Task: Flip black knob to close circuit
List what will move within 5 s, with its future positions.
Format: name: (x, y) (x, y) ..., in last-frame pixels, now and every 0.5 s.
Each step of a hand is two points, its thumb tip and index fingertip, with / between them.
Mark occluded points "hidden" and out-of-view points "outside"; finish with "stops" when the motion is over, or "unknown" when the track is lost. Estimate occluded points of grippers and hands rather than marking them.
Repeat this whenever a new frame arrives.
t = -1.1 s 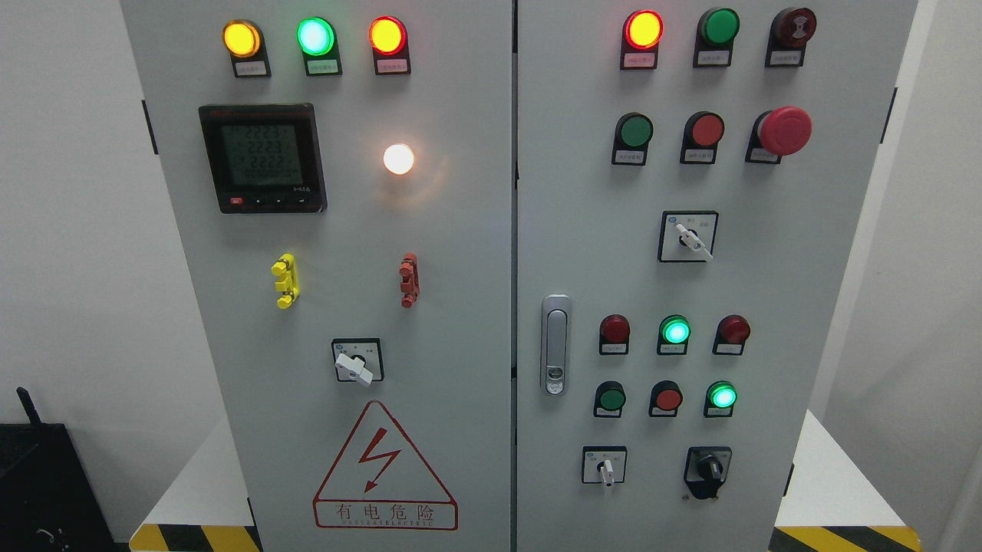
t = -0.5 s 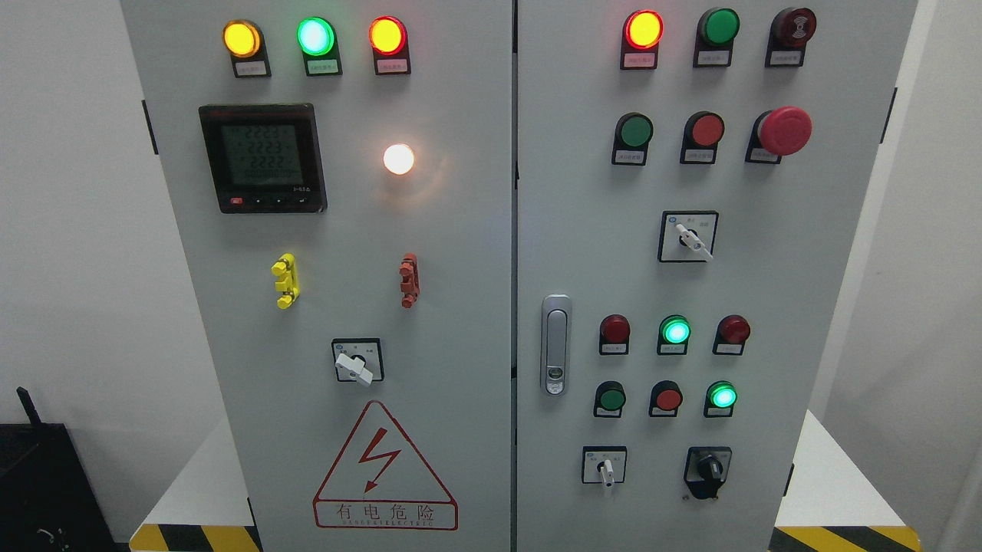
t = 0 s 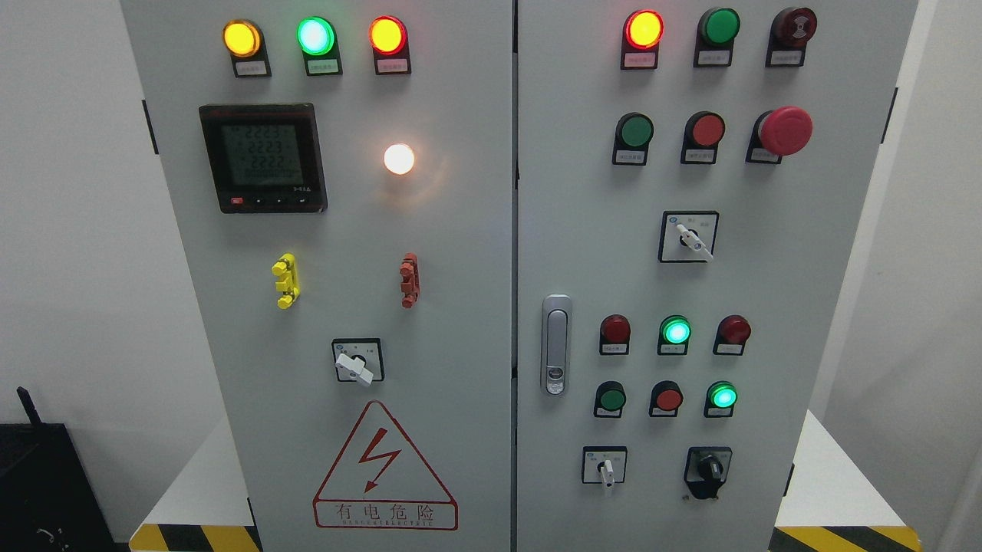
five-fingered robot hand: outside outside outside outside outside outside (714, 550)/(783, 534) (704, 520)/(772, 503) (694, 515)/(761, 497) (686, 505)/(750, 490) (683, 497)/(745, 483)

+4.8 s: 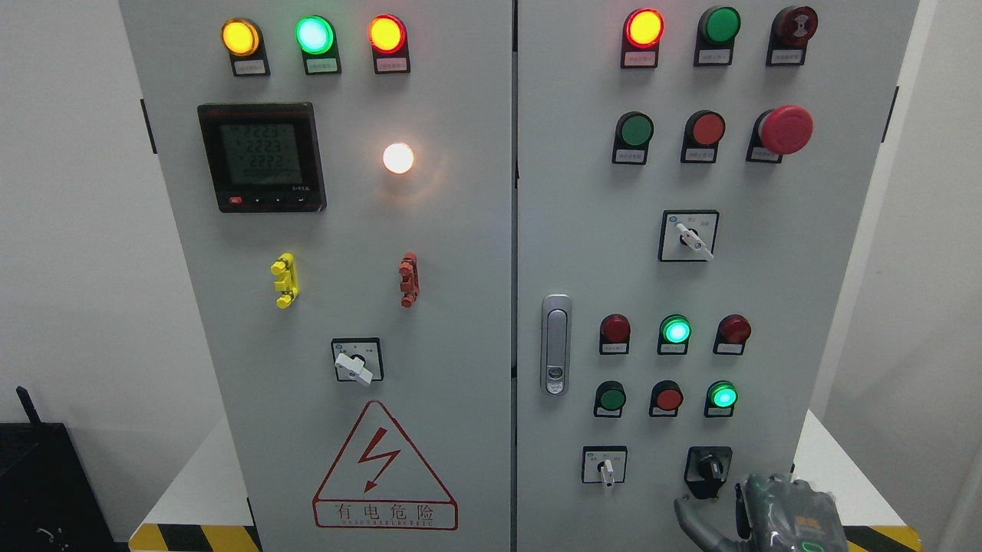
five-fingered robot hand: (680, 500)/(741, 486) (689, 493)/(750, 480) (696, 492)/(756, 481) (700, 494)/(760, 485) (698, 493)/(758, 484) (696, 490)/(756, 481) (703, 489)/(764, 478) (712, 489)/(772, 478) (717, 491)/(776, 480) (710, 498)/(770, 489) (678, 538)/(735, 523)

